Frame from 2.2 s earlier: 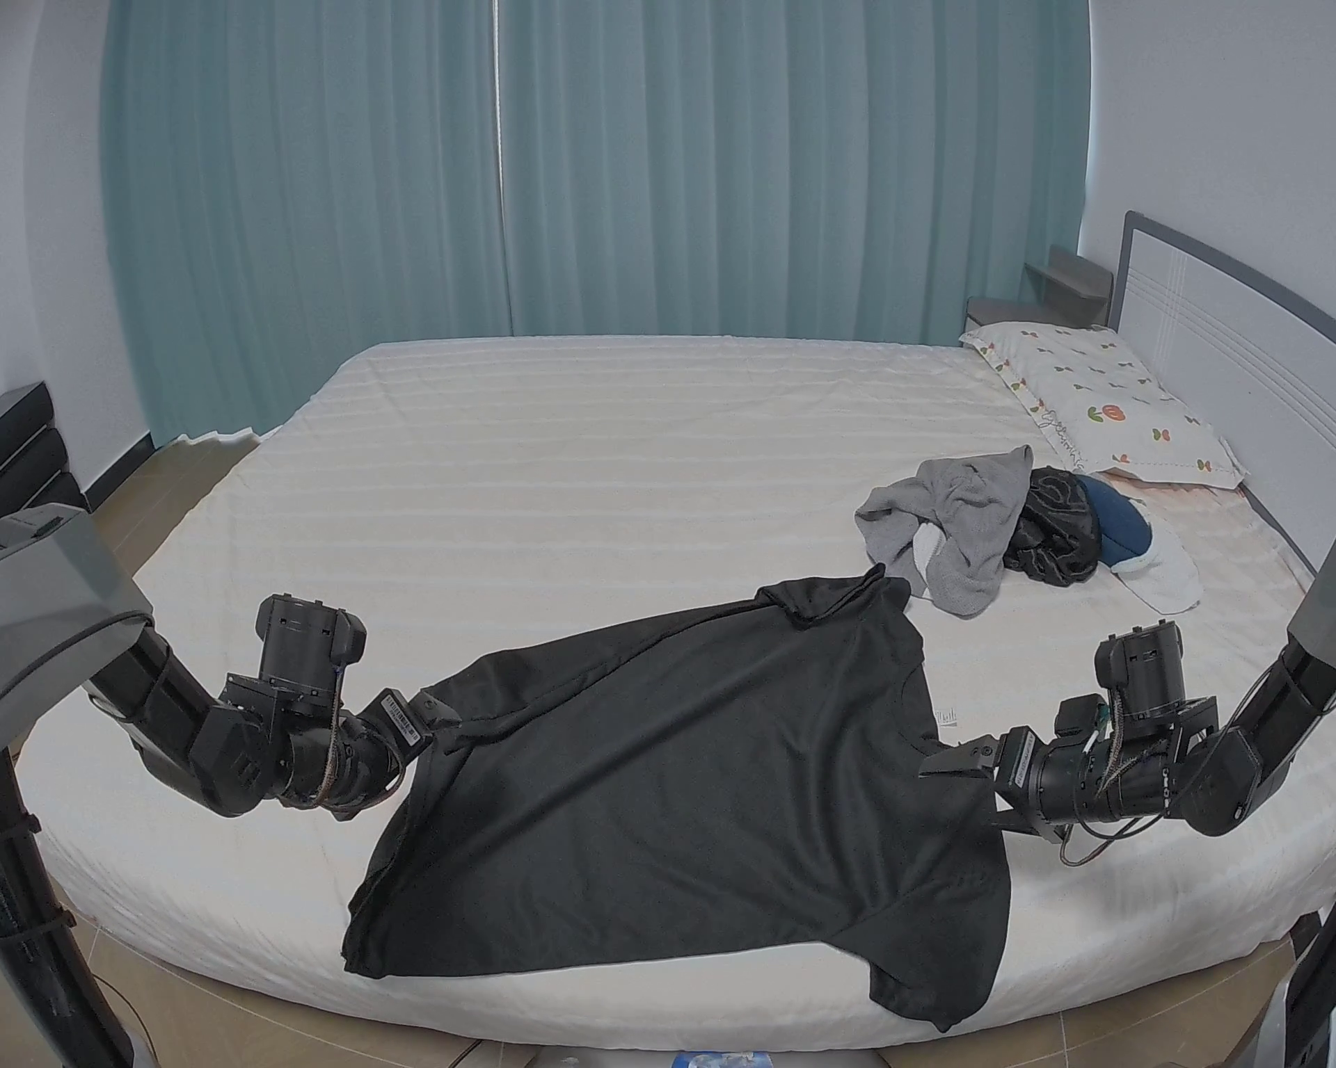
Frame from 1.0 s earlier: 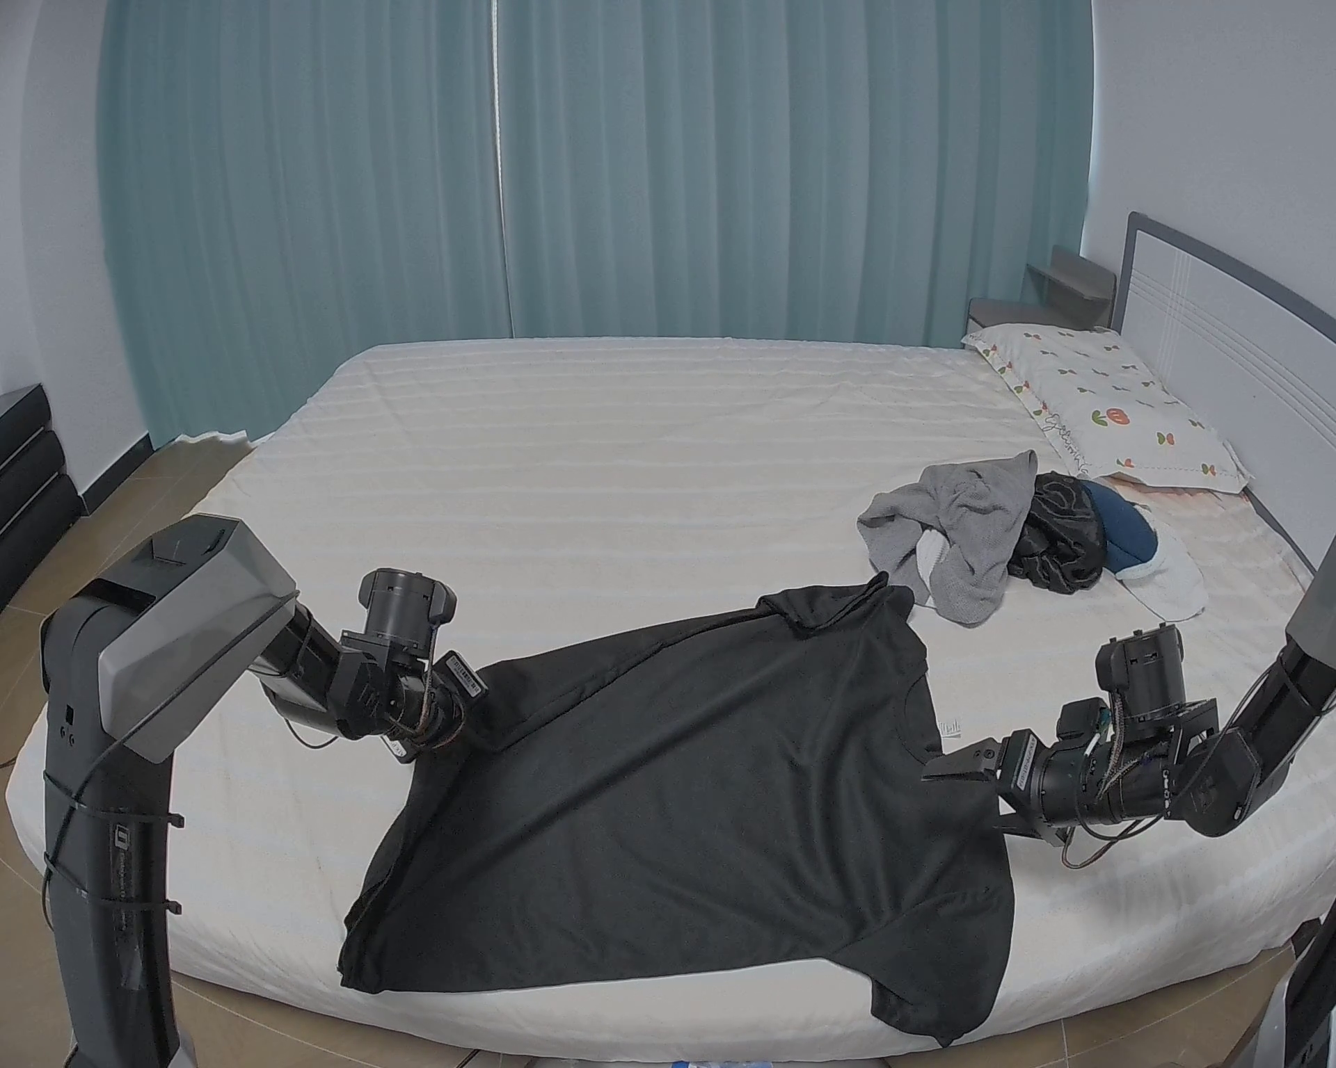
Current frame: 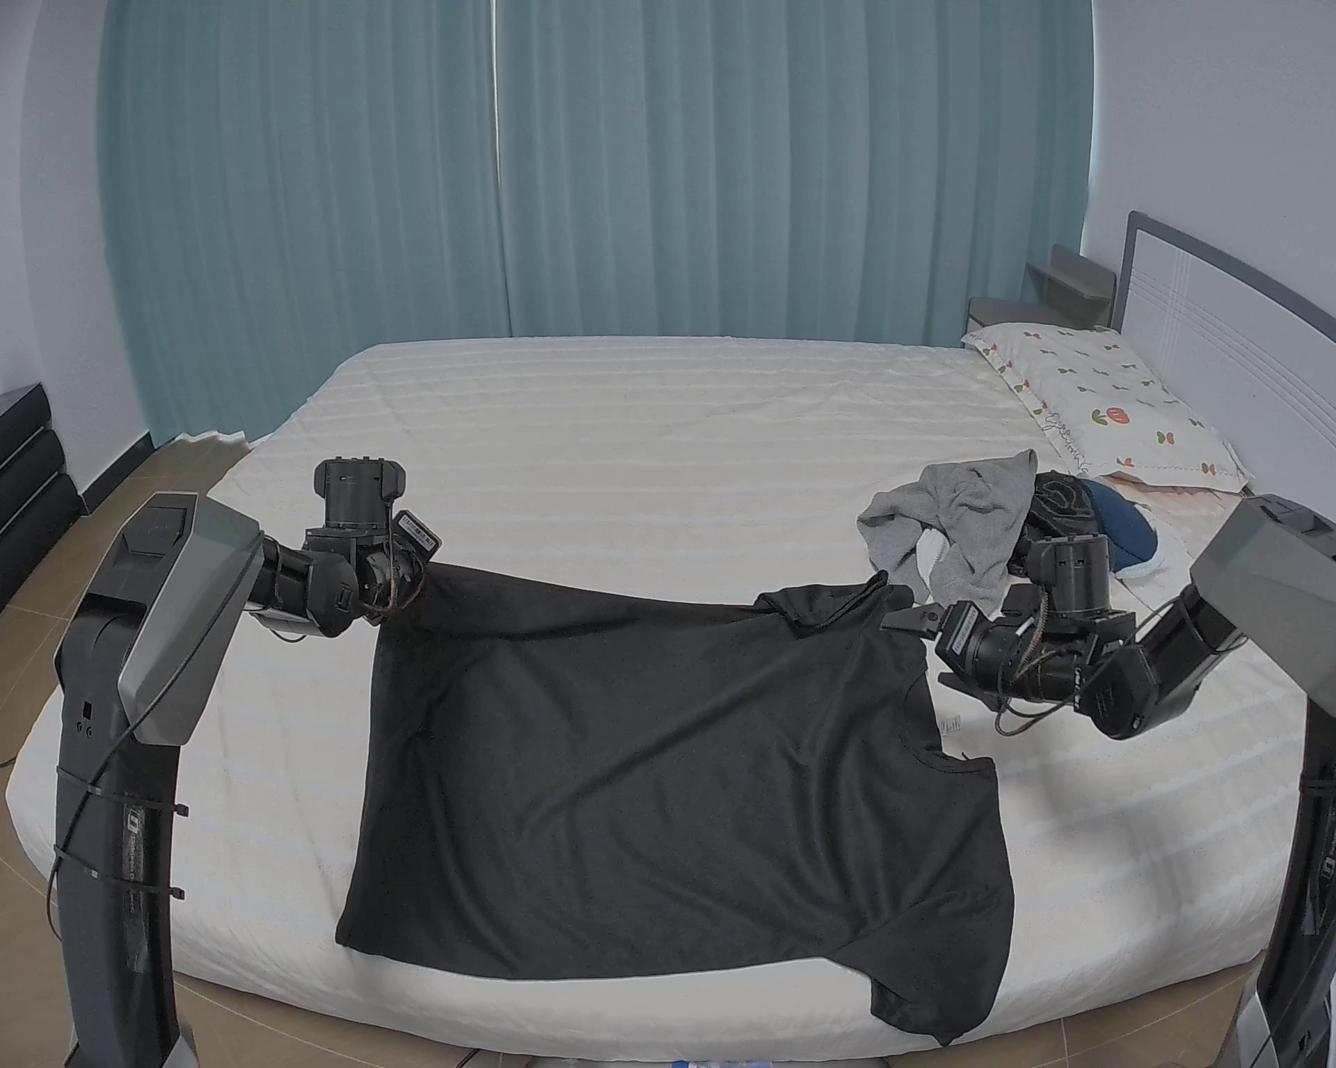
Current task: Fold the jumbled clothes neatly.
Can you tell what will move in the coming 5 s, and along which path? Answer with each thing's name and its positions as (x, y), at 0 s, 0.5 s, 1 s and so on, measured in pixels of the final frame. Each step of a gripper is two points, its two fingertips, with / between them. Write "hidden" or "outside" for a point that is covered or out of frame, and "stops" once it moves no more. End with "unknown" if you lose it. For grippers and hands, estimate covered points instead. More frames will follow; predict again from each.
black t-shirt: (681, 784) (678, 780) (675, 775) (674, 774) (674, 762) (676, 764) (678, 769) (681, 774) (681, 767) (680, 758) (677, 743)
robot's left gripper: (405, 563)/(408, 559) (394, 561)/(398, 556) (382, 553)/(386, 549) (381, 554)/(384, 550) (389, 566)/(392, 561) (406, 581)/(411, 575) (377, 618)/(424, 557) (356, 620)/(406, 554) (344, 745)/(400, 676) (350, 831)/(411, 765) (344, 873)/(413, 819)
robot's right gripper: (887, 607)/(941, 660) (888, 580)/(941, 627) (869, 574)/(917, 619) (856, 595)/(881, 617) (889, 548)/(892, 551) (904, 547)/(913, 555) (903, 537)/(949, 582) (936, 595)/(979, 647) (973, 670)/(1017, 728) (971, 761)/(1018, 815) (967, 764)/(1013, 815)

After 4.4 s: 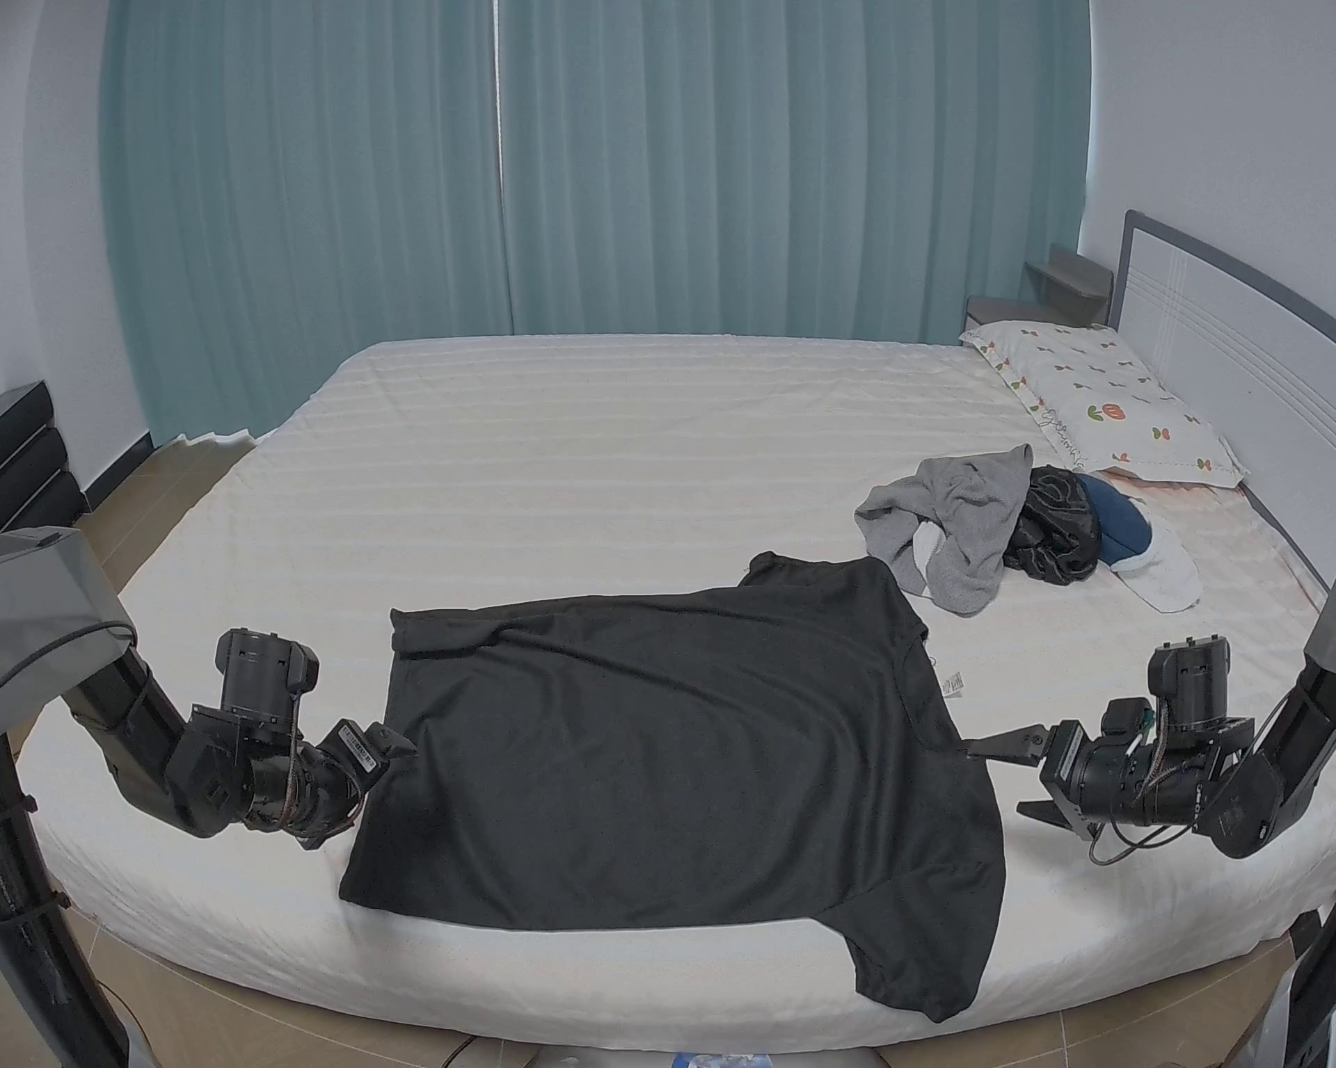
robot's left gripper: (350, 822)/(411, 755) (343, 870)/(411, 815) (371, 853)/(397, 833) (376, 851)/(380, 848) (373, 852)/(378, 849) (358, 863)/(363, 860) (330, 883)/(336, 880) (316, 901)/(322, 899) (309, 915)/(321, 912) (275, 899)/(359, 871) (276, 875)/(356, 836)
robot's right gripper: (974, 748)/(1020, 803) (968, 768)/(1015, 820) (961, 787)/(1010, 834) (952, 827)/(1012, 862) (967, 857)/(981, 864) (989, 883)/(992, 885) (1018, 906)/(1022, 906) (1013, 937)/(1017, 938) (997, 958)/(1006, 957) (974, 891)/(1045, 908) (977, 863)/(1046, 883)

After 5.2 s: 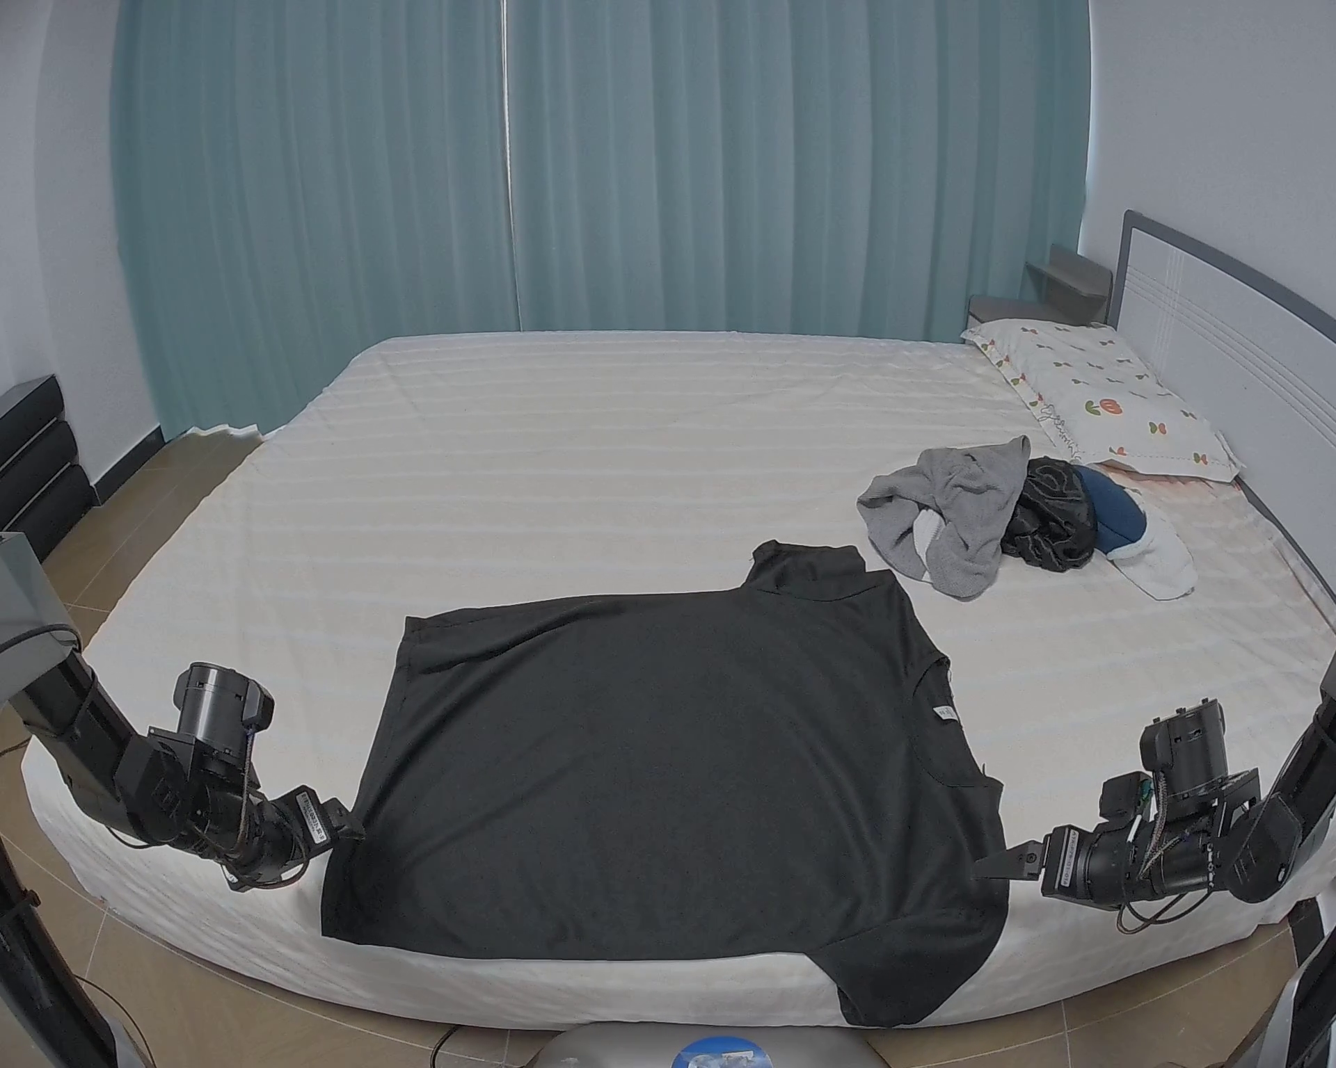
black t-shirt: (678, 778) (704, 790) (706, 814) stops
robot's left gripper: (277, 874)/(357, 834) (280, 864)/(358, 822) (306, 819)/(374, 760) (346, 691)/(405, 626) (396, 655)/(448, 594) (410, 676)/(459, 620) (421, 642)/(424, 639) (411, 637)/(415, 630) (402, 682)/(446, 617) (418, 686)/(463, 628) (428, 653)/(431, 649)
robot's right gripper: (978, 860)/(1046, 880) (980, 843)/(1047, 866) (975, 836)/(1041, 863) (969, 828)/(1033, 862) stops

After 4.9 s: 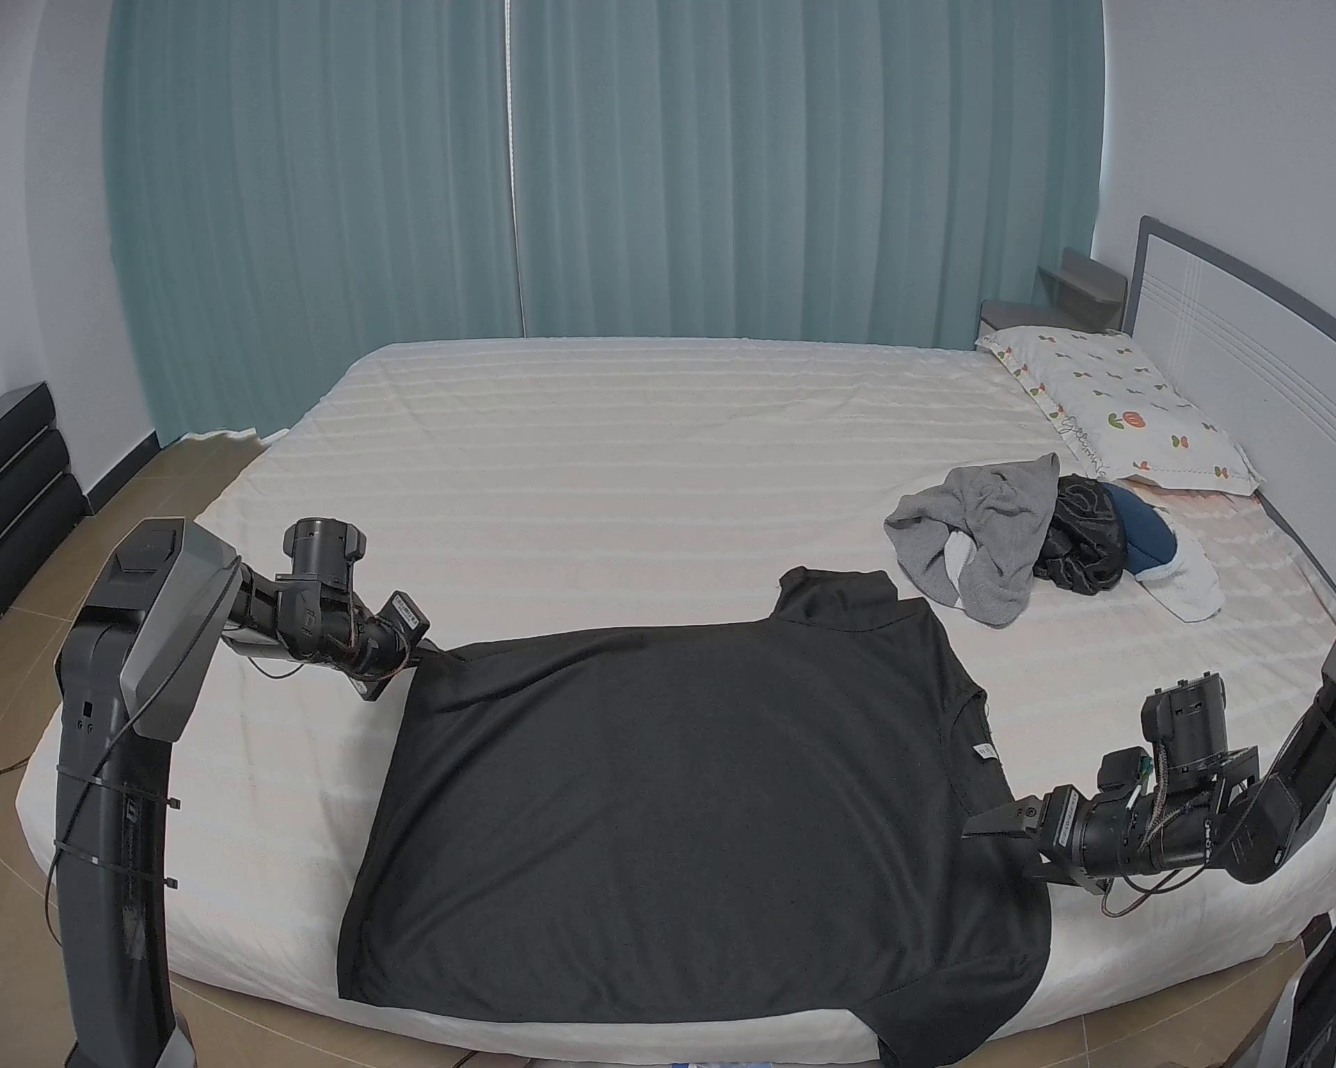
black t-shirt: (706, 822) (701, 816) (698, 813) (695, 812) (689, 809) (687, 809) (687, 809) (688, 793) stops
robot's left gripper: (433, 657)/(436, 653) (412, 625)/(414, 621) (401, 620)/(404, 617) (391, 615)/(393, 612) (380, 612)/(382, 609) (377, 613)/(379, 609) (380, 614)/(381, 610) (385, 591)/(386, 587) (395, 599)/(397, 595) (384, 640)/(415, 573) (363, 647)/(396, 575)
robot's right gripper: (969, 819)/(1027, 862) (969, 818)/(1027, 861) (974, 782)/(1028, 828) (950, 678)/(1003, 728) (913, 596)/(964, 645) (875, 582)/(927, 627) (899, 599)/(902, 601) (931, 545)/(933, 547) (929, 559)/(932, 562) (908, 546)/(957, 589) (944, 580)/(993, 627)

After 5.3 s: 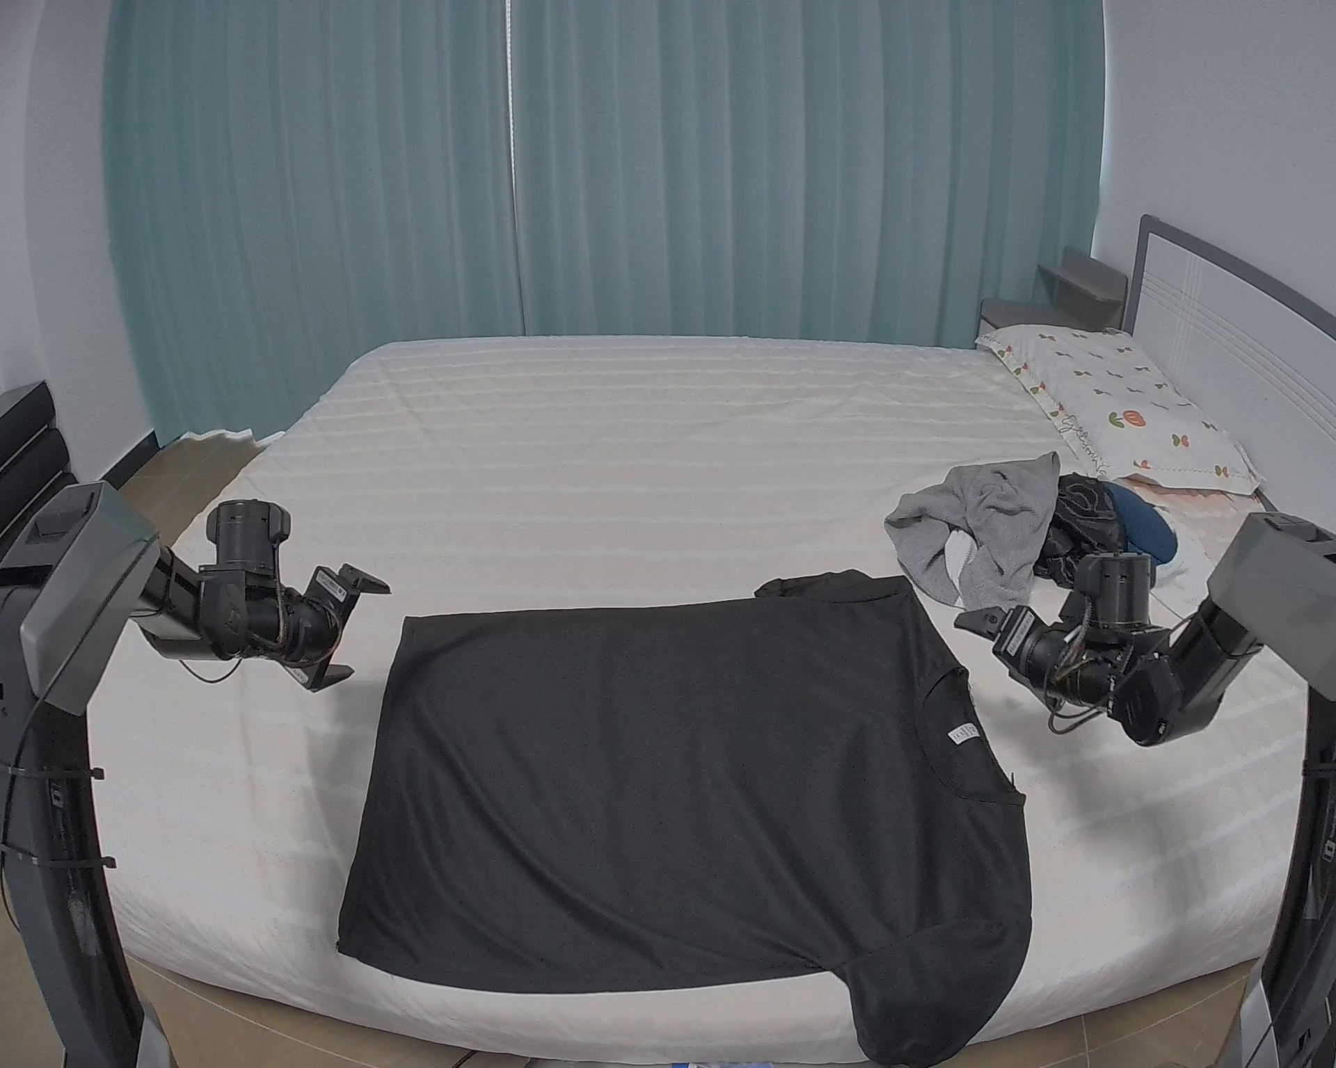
black t-shirt: (691, 795) (693, 780) (694, 753) (695, 726) (694, 726) (693, 726) (691, 724) stops
robot's left gripper: (351, 677)/(387, 600) (333, 814)/(379, 740) (326, 871)/(383, 813) (346, 861)/(413, 813) (372, 862)/(377, 859) (363, 873)/(368, 871) (361, 858)/(365, 855) stops
robot's right gripper: (965, 623)/(1017, 673) (987, 757)/(1042, 804) (989, 818)/(1044, 859) (985, 821)/(1041, 862) (985, 821)/(1041, 862) (985, 824)/(1041, 865) (977, 835)/(1035, 875) (968, 789)/(1020, 835) (994, 780)/(997, 782) (987, 724)/(990, 727) (962, 696)/(1010, 743)

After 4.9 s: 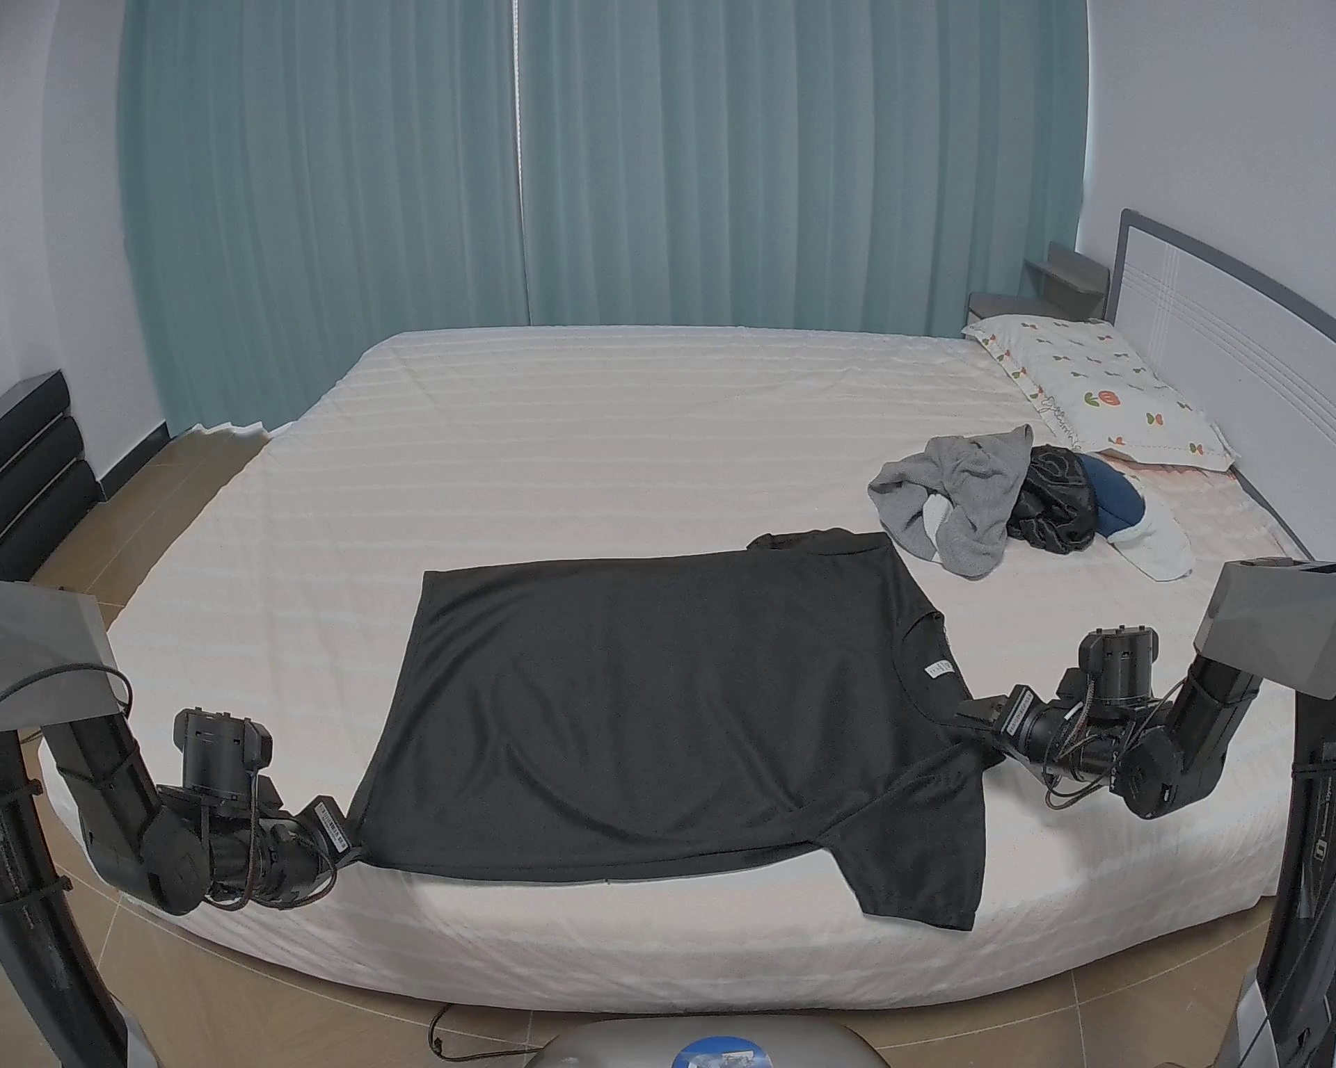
black t-shirt: (687, 715) (687, 715) (687, 715) (687, 715) (687, 715) (693, 724) (695, 746) (695, 763) (694, 777) (693, 792) (693, 774)
robot's left gripper: (361, 854)/(365, 850) (361, 854)/(365, 851) (360, 855)/(364, 851) (360, 854)/(364, 851) (355, 848)/(358, 844) (341, 857)/(345, 854) (328, 881)/(333, 879) (324, 908)/(329, 906) (317, 945)/(322, 944) (308, 932)/(313, 932) (304, 832)/(308, 830)
robot's right gripper: (963, 700)/(1004, 740) (955, 764)/(1003, 801) (932, 792)/(982, 826) (955, 804)/(964, 811) (994, 827)/(996, 829) (1028, 862)/(1031, 864) (1029, 897)/(1032, 898) (1041, 928)/(1044, 928) (1055, 949)/(1058, 948) (1061, 933)/(1064, 933) (1068, 822)/(1071, 823)

